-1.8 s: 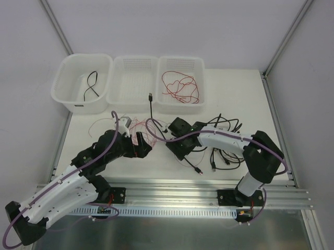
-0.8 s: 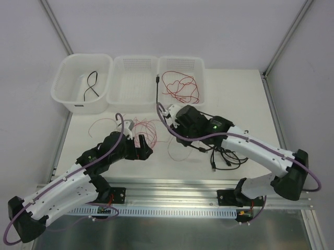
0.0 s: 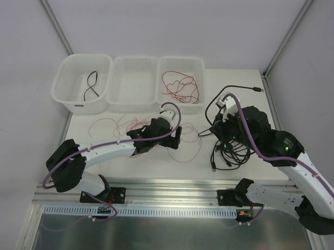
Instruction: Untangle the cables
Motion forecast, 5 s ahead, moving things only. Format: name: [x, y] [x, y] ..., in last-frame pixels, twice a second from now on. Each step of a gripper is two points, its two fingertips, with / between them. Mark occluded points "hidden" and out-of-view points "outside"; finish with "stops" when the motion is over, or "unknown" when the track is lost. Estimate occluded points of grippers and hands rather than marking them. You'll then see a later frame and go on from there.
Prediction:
black cable bundle: [230, 142] [230, 142] [230, 143] [232, 143] [233, 146] [228, 154] [228, 154] [228, 154] [226, 154] [220, 157] [214, 160]
coiled thin pink wire: [148, 135] [146, 138] [146, 138] [141, 138] [137, 131] [136, 134] [136, 134] [136, 134] [136, 136] [138, 139] [139, 139]
single thin pink wire: [215, 142] [215, 142] [215, 142] [215, 142] [214, 143] [214, 144] [214, 144] [214, 144] [213, 144] [207, 146] [200, 148]
robot's left gripper: [163, 135]/[180, 141] [172, 129]/[186, 135] [180, 130]/[184, 131] [156, 123]/[157, 123] [132, 107]/[132, 107] [134, 113]/[134, 113] [132, 116]/[132, 117] [131, 118]/[131, 118] [132, 126]/[132, 126] [136, 137]/[136, 137] [163, 136]/[163, 136]
robot's right gripper: [212, 127]/[213, 127] [214, 130]/[215, 129] [215, 132]/[216, 131] [225, 130]/[226, 129] [225, 134]/[230, 132] [201, 140]/[212, 131] [198, 144]/[205, 130] [200, 145]/[203, 136] [198, 136]/[198, 136] [198, 139]/[198, 139] [189, 139]/[189, 139]

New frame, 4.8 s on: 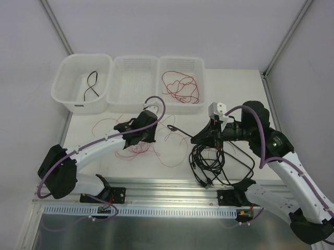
black cable bundle: [214, 160] [214, 158] [218, 153] [225, 149] [223, 153] stops
coiled thin pink wire: [139, 140] [138, 139] [137, 138] [135, 138] [134, 138] [131, 140] [129, 141] [127, 141] [122, 141] [122, 124] [123, 108]
robot's left gripper: [153, 136]/[154, 137] [163, 132]/[163, 132] [125, 117]/[126, 117] [123, 129]/[128, 129] [117, 136]/[136, 133] [128, 143]/[146, 145] [136, 137]/[153, 143] [133, 138]/[147, 140] [141, 140]/[142, 140] [134, 124]/[134, 123] [120, 83]/[120, 83]
robot's right gripper: [191, 140]/[191, 140] [192, 137]/[192, 136] [227, 112]/[227, 112] [240, 109]/[240, 109] [220, 128]/[232, 127] [216, 128]/[235, 126] [222, 130]/[241, 128] [221, 131]/[240, 128] [221, 132]/[240, 128] [222, 133]/[242, 129] [225, 135]/[244, 131]

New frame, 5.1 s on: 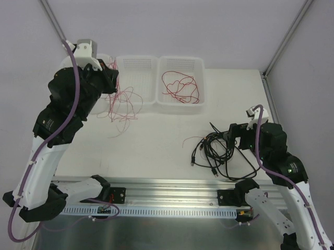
black cable bundle: [222, 153] [222, 153] [222, 153] [222, 153] [222, 153] [222, 153] [222, 153] [208, 150] [190, 144] [190, 141] [194, 140]
coiled thin pink wire: [121, 99] [126, 92] [131, 85] [136, 85] [137, 86] [138, 88] stops
single thin pink wire: [205, 146] [205, 146] [205, 146] [205, 146] [205, 146] [205, 146] [205, 146] [188, 148] [170, 149] [167, 146] [168, 143]
robot's left gripper: [117, 70]/[118, 70] [121, 29]/[122, 29] [130, 36]/[131, 36] [140, 73]/[141, 73] [130, 77]/[147, 76] [142, 92]/[160, 95] [134, 143]/[149, 145] [132, 147]/[148, 148] [129, 147]/[145, 147] [138, 149]/[150, 150] [150, 144]/[160, 146]
robot's right gripper: [225, 134]/[245, 131] [224, 137]/[243, 133] [224, 140]/[242, 134] [223, 140]/[242, 134] [222, 141]/[240, 135] [216, 151]/[233, 149] [203, 149]/[220, 147] [188, 147]/[199, 144] [171, 150]/[173, 149] [178, 143]/[179, 142] [182, 145]/[183, 144]

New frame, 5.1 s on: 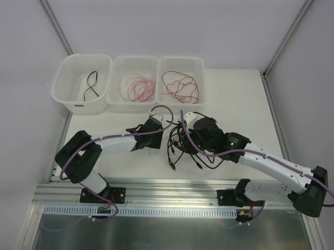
black cable bundle: [194, 141] [196, 140] [208, 136] [250, 132] [285, 127] [260, 110] [221, 109] [208, 100] [200, 94] [193, 96] [191, 96]
single thin pink wire: [168, 142] [170, 141] [170, 137] [185, 138] [224, 160] [252, 161] [252, 157] [233, 152] [219, 150] [214, 151] [214, 152]
robot's left gripper: [154, 142]/[160, 144] [158, 139]/[158, 139] [147, 138]/[147, 138] [133, 141]/[133, 141] [119, 143]/[120, 143] [122, 139]/[130, 135] [141, 129]/[154, 131] [145, 127]/[156, 133] [162, 122]/[169, 134] [183, 124]/[183, 137] [192, 131]/[191, 137]
robot's right gripper: [182, 146]/[183, 144] [183, 145]/[184, 144] [201, 142]/[202, 140] [240, 132]/[243, 132] [278, 127]/[281, 127] [248, 109]/[251, 108] [202, 113]/[204, 112] [197, 101]/[199, 99] [196, 105]/[197, 103] [191, 107]/[193, 105] [188, 106]/[189, 104]

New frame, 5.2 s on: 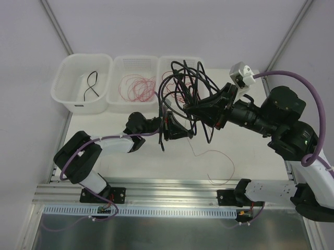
black cable bundle: [190, 96] [220, 96] [243, 107] [242, 127] [224, 146] [218, 151] stops
single thin pink wire: [214, 152] [200, 147] [176, 137] [150, 117] [132, 78] [133, 56] [135, 46] [133, 54] [135, 74] [135, 87] [134, 90]
robot's left gripper: [192, 133]/[192, 134] [168, 126]/[169, 126] [141, 108]/[142, 108] [132, 86]/[133, 86] [117, 43]/[118, 43] outside outside outside [130, 54]/[130, 54] [134, 80]/[136, 81] [123, 75]/[139, 74]
robot's right gripper: [188, 107]/[190, 105] [216, 107]/[218, 105] [239, 110]/[241, 109] [227, 130]/[230, 129] [205, 147]/[208, 146] [187, 155]/[201, 147] [182, 153]/[194, 144] [181, 155]/[193, 145] [181, 155]/[193, 146] [182, 156]/[194, 146] [183, 157]/[195, 147]

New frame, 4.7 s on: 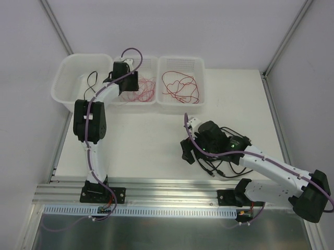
robot's left gripper: [131, 87]/[139, 87] [116, 71]/[133, 70] [115, 120]/[124, 110] [118, 112]/[121, 104] [119, 107]/[120, 103] [119, 104]/[120, 101] [119, 104]/[120, 101] [120, 104]/[120, 102] [120, 104]/[120, 103] [121, 107]/[121, 104] [122, 106]/[122, 104]

